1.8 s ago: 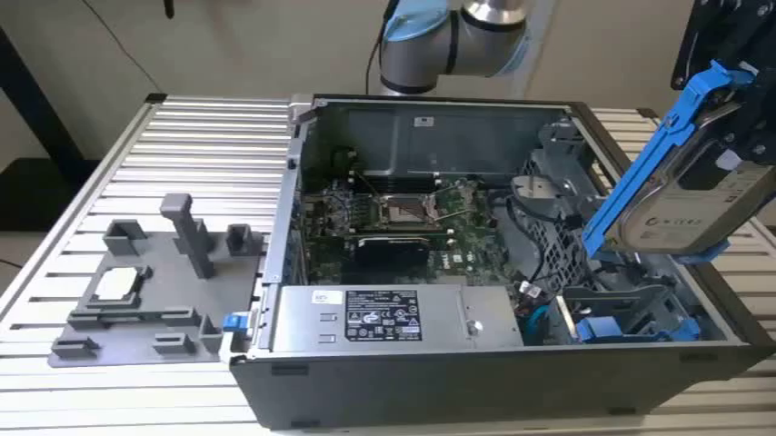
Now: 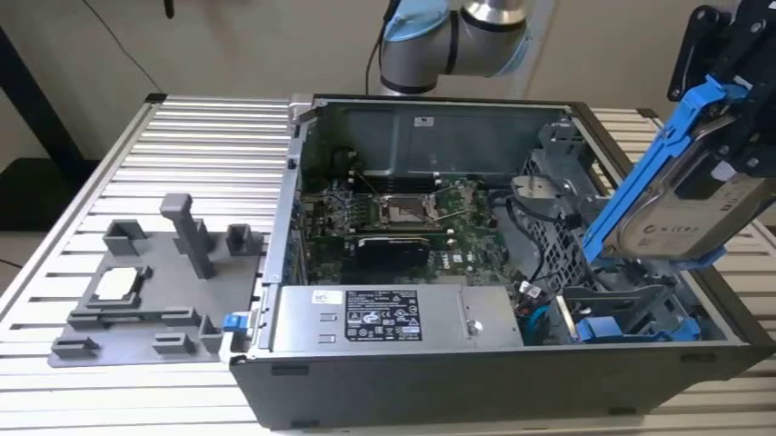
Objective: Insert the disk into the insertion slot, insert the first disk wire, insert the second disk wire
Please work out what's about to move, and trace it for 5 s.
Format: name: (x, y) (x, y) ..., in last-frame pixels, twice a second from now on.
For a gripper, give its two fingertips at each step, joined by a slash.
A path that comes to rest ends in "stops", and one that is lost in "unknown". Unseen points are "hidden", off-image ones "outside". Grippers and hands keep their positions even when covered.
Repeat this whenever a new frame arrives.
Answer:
hard disk in blue caddy: (701, 183) (699, 189) (698, 196) (696, 201) (695, 204) (693, 208) (692, 210) (691, 212) (688, 216) (685, 222) (680, 228)
gripper: (670, 173)/(689, 195) (669, 179)/(687, 201) (667, 186)/(685, 207) (666, 192)/(684, 214) (664, 197)/(682, 219) (664, 197)/(682, 219) (663, 199)/(681, 220) (662, 201)/(679, 223) (659, 206)/(676, 227) (657, 211)/(673, 233) (653, 216)/(669, 238)

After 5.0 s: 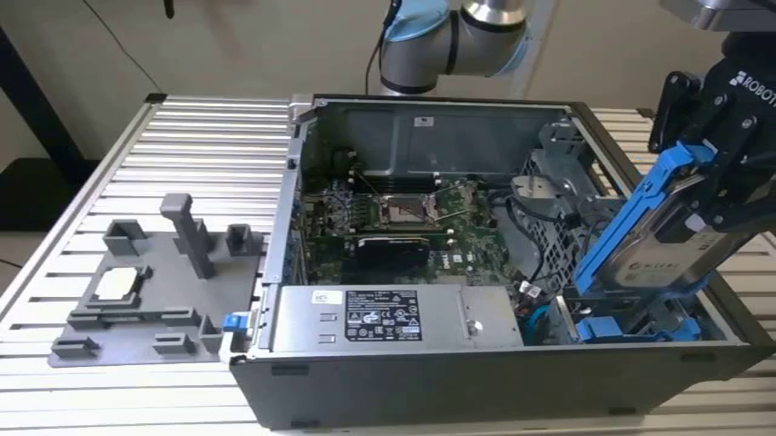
hard disk in blue caddy: (680, 228) (676, 232) (673, 237) (669, 241) (667, 245) (665, 248) (662, 251) (660, 254) (655, 260) (651, 266) (647, 270)
gripper: (653, 216)/(669, 238) (649, 221)/(665, 243) (646, 225)/(662, 247) (644, 229)/(659, 251) (642, 233)/(657, 255) (640, 236)/(655, 258) (638, 239)/(653, 260) (635, 243)/(650, 264) (631, 249)/(645, 270) (626, 255)/(640, 276) (623, 258)/(637, 279)

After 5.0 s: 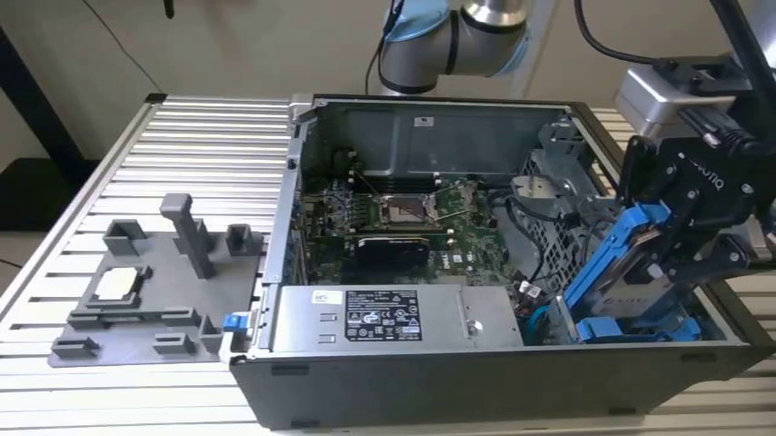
hard disk in blue caddy: (647, 270) (645, 273) (643, 276) (641, 281) (641, 282) (640, 283) (640, 282) (640, 280) (639, 279) (639, 277) (632, 287)

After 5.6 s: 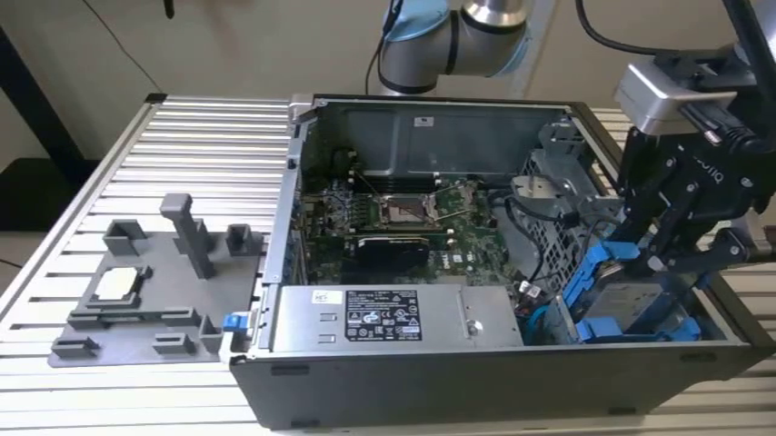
hard disk in blue caddy: (623, 298) (610, 321) (605, 331) stops
gripper: (620, 247)/(637, 273) (624, 241)/(642, 267) (630, 233)/(648, 260) (631, 232)/(649, 259) (637, 231)/(655, 257) (645, 231)/(664, 257) (651, 231)/(670, 257) (657, 231)/(677, 257) (666, 232)/(686, 258) (672, 233)/(693, 259) (680, 233)/(701, 258)

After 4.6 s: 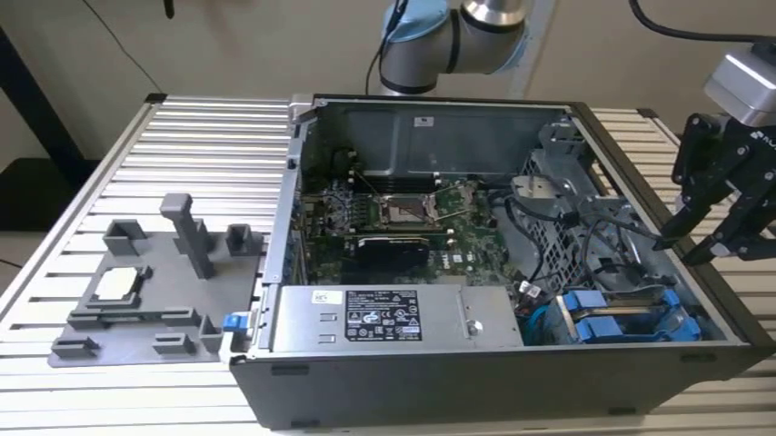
gripper: (674, 233)/(694, 259) (682, 232)/(703, 258) (687, 231)/(708, 256) (689, 229)/(709, 253) (688, 228)/(709, 252) (688, 228)/(709, 252) (686, 225)/(706, 249) (680, 226)/(699, 250) (674, 225)/(693, 248) (669, 225)/(688, 247) (666, 227)/(684, 250)

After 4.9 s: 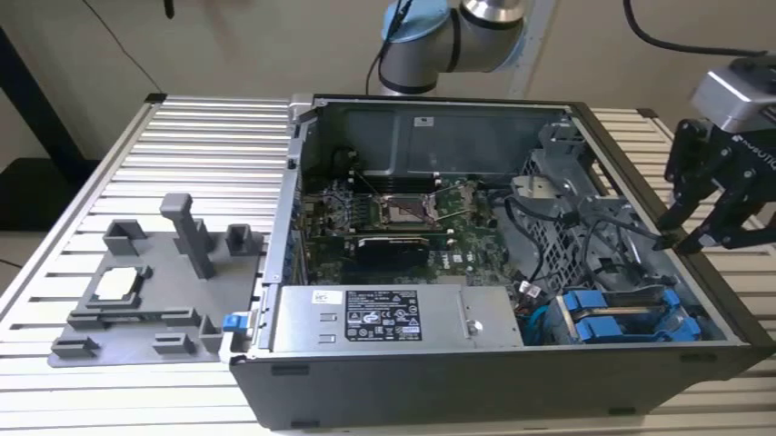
black disk cable: (622, 225) (622, 225) (622, 225) (622, 225) (622, 225) (621, 226) (619, 230) (616, 234) (614, 239) stops
gripper: (666, 226)/(685, 249) (662, 229)/(681, 251) (659, 226)/(677, 248) (661, 228)/(675, 246) (662, 230)/(673, 244) (664, 235)/(670, 242) (659, 240)/(665, 248) (655, 248)/(661, 256) (653, 258)/(659, 266) (657, 267)/(663, 275) (658, 270)/(664, 278)

